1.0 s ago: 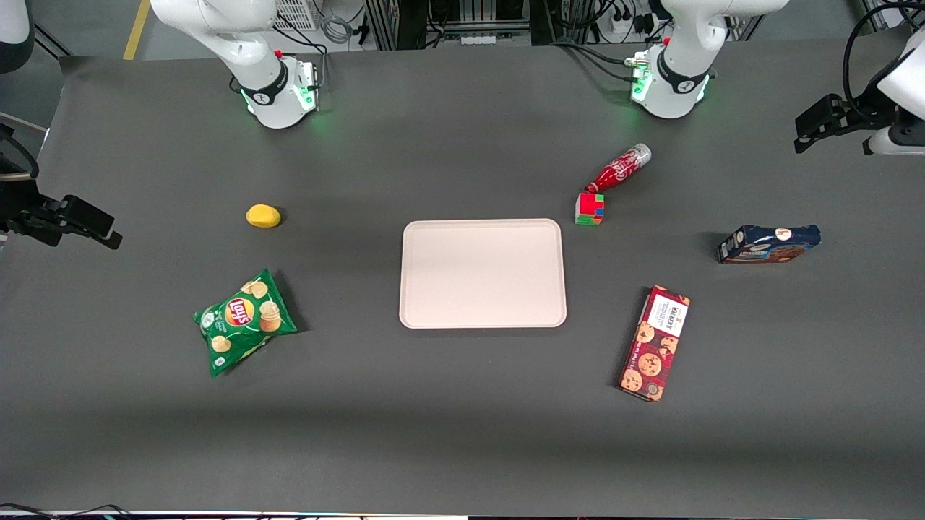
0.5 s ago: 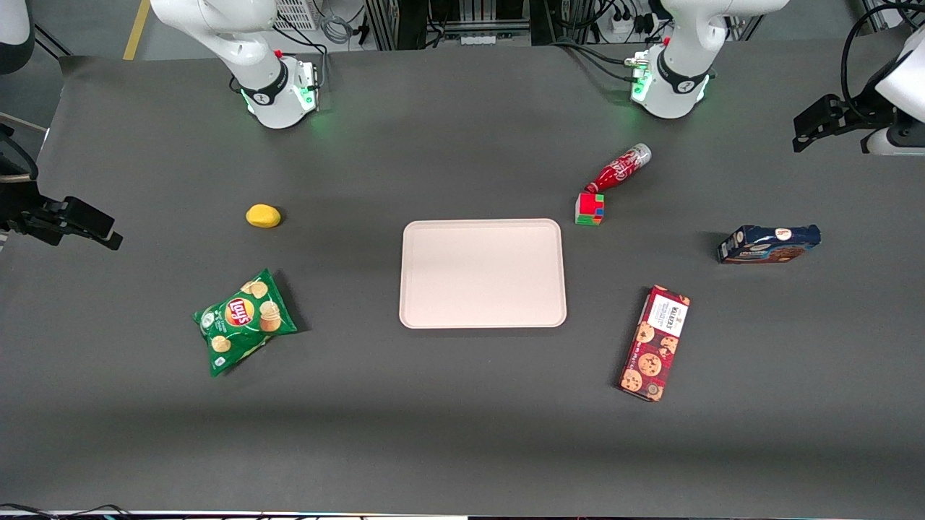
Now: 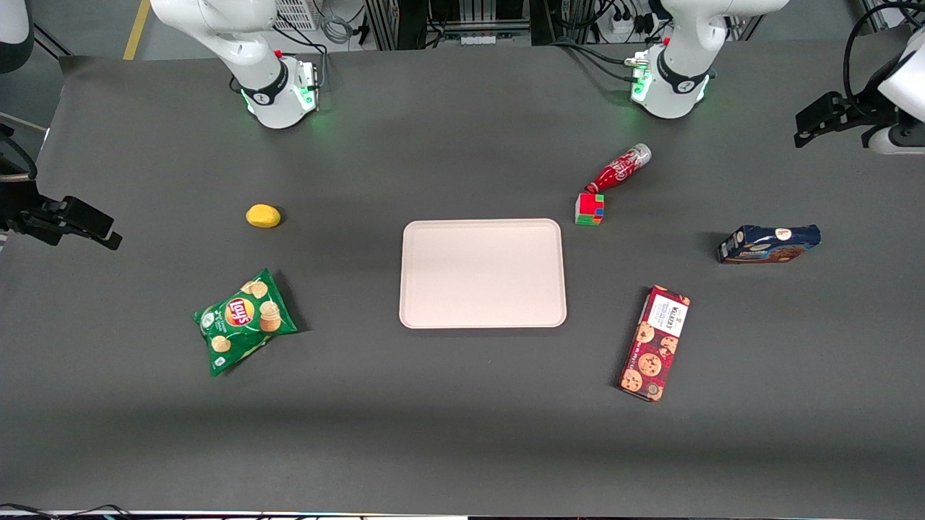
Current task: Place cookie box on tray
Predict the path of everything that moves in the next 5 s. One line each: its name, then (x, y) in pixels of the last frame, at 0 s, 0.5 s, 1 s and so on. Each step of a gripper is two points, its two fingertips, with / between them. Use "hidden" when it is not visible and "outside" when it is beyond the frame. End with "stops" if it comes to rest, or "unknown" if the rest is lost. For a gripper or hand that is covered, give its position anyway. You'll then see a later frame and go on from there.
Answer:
dark blue cookie box: (769, 244) (769, 244) (769, 244) (769, 244) (769, 244) (769, 244) (769, 244) (771, 244) (781, 236) (773, 181) (665, 163)
right gripper: (795, 136)/(798, 147) (825, 129)/(831, 141) (850, 162)/(858, 170) (840, 195)/(855, 201) (790, 223)/(803, 226) (784, 240)/(794, 235) (781, 244)/(788, 234) (782, 242)/(790, 230) (794, 241)/(801, 227) (788, 188)/(790, 174) (672, 170)/(675, 159)

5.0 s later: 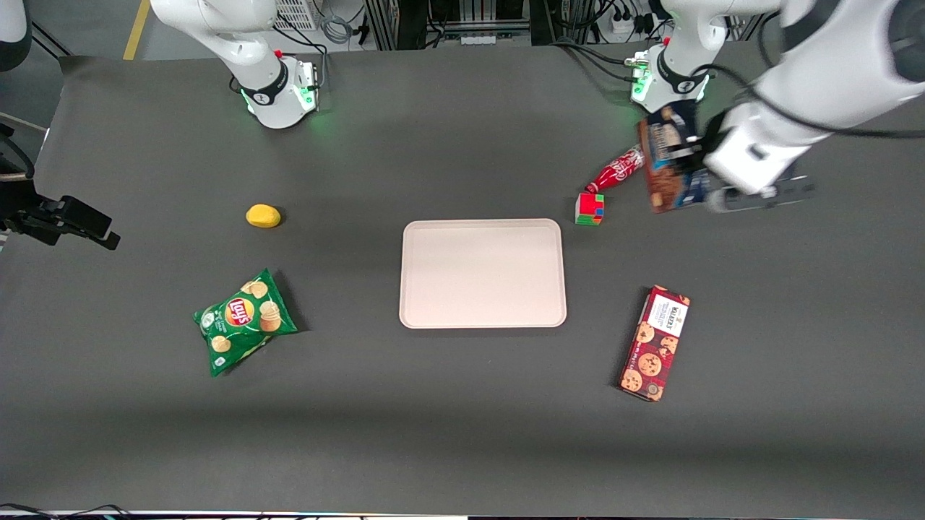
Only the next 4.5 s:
dark blue cookie box: (675, 156) (579, 226) (555, 244) (550, 258) (550, 267) stops
right gripper: (682, 163)/(685, 152) (581, 232)/(589, 223) (553, 247)/(564, 241) (546, 259)/(559, 254) (545, 263)/(559, 259) (549, 262)/(562, 253) (620, 216)/(628, 222) (740, 148)/(744, 162) (801, 115)/(803, 128) (786, 124)/(788, 136)

